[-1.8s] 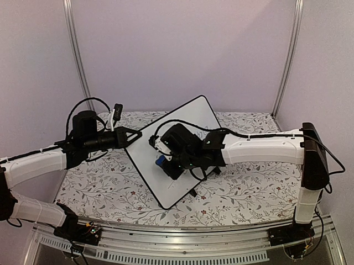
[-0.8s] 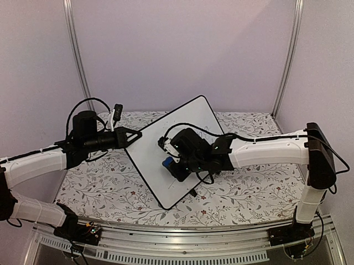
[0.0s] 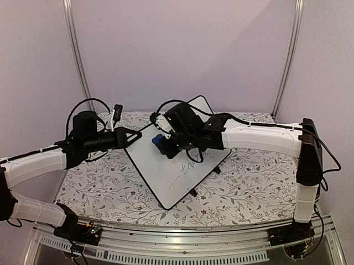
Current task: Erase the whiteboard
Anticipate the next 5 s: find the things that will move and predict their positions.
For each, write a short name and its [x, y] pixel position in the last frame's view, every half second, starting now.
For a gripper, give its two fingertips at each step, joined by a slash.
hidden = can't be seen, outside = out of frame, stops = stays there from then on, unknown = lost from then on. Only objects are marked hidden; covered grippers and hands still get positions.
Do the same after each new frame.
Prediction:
blue eraser: [159, 144] [175, 161] [179, 165] [176, 158] [177, 156] [181, 158] [179, 150] [181, 148] [186, 152] [184, 147] [188, 155]
robot's right gripper: [161, 147]/[165, 144] [176, 163]/[180, 160] [179, 168]/[183, 165] [178, 165]/[182, 162] [175, 157]/[179, 154] [182, 163]/[185, 160] [178, 145]/[182, 143] [182, 151]/[186, 148] [189, 158]/[192, 155] [181, 144]/[185, 141] [188, 157]/[192, 155]

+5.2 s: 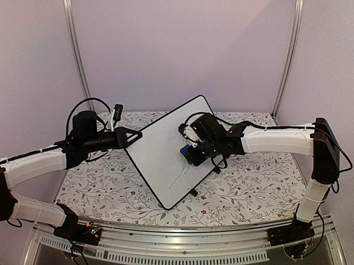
blue eraser: [188, 153] [185, 150] [183, 146] [183, 148] [184, 155] [174, 141] [167, 140] [153, 134] [152, 138] [170, 142] [182, 139]
robot's right gripper: [187, 156]/[191, 153] [182, 148]/[186, 145] [188, 155]/[192, 153] [174, 138]/[178, 136] [185, 158]/[189, 155] [174, 143]/[178, 140] [165, 142]/[169, 141] [150, 136]/[154, 136] [149, 138]/[152, 139] [169, 144]/[173, 143] [183, 139]/[188, 138]

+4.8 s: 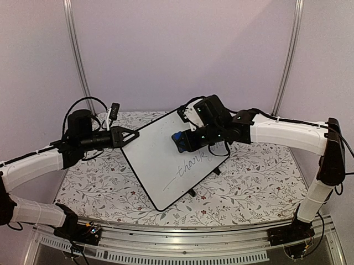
blue eraser: [179, 141] [185, 137] [183, 145] [189, 160] [178, 165] [174, 166] [174, 166] [175, 167] [178, 156] [184, 149] [192, 154]
robot's right gripper: [178, 143]/[183, 142] [184, 139]/[189, 137] [182, 146]/[185, 144] [190, 165]/[194, 163] [177, 167]/[180, 164] [178, 173]/[181, 169] [172, 165]/[175, 162] [175, 169]/[179, 165] [179, 161]/[182, 158] [182, 143]/[185, 140] [193, 157]/[197, 154]

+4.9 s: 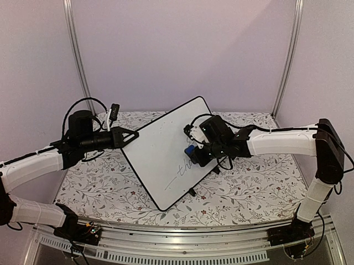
blue eraser: [192, 154] [192, 153] [193, 152] [191, 143] [191, 142] [193, 147] [192, 141] [197, 149] [194, 137] [200, 148] [199, 143]
robot's right gripper: [192, 156]/[195, 153] [189, 146]/[192, 143] [189, 147]/[193, 145] [193, 152]/[197, 149] [188, 141]/[192, 138] [195, 152]/[198, 150] [190, 138]/[194, 136] [198, 153]/[202, 150] [194, 138]/[197, 135] [200, 151]/[203, 149] [199, 147]/[203, 145]

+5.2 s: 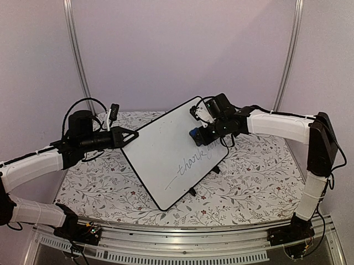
blue eraser: [196, 136] [199, 140] [201, 140] [201, 138] [206, 144] [202, 133] [210, 147] [204, 132] [207, 137] [208, 136] [207, 133]
robot's right gripper: [196, 138]/[200, 136] [202, 148]/[205, 146] [201, 141]/[204, 139] [201, 141]/[205, 139] [205, 147]/[209, 144] [201, 134]/[205, 132] [210, 151]/[213, 149] [202, 133]/[206, 131] [210, 146]/[213, 144] [205, 133]/[208, 131] [207, 138]/[211, 137]

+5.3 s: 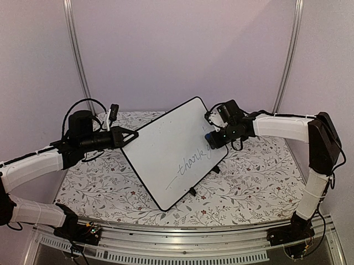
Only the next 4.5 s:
blue eraser: [211, 140] [210, 136] [211, 136] [211, 129] [210, 119] [218, 139] [212, 132] [208, 134] [200, 146] [182, 162]
robot's right gripper: [210, 142]/[213, 140] [205, 128]/[209, 127] [211, 140]/[214, 139] [209, 131]/[213, 129] [209, 119]/[213, 118] [216, 139]/[219, 138] [212, 136]/[216, 135] [204, 132]/[208, 131] [203, 147]/[207, 145] [181, 162]/[184, 158]

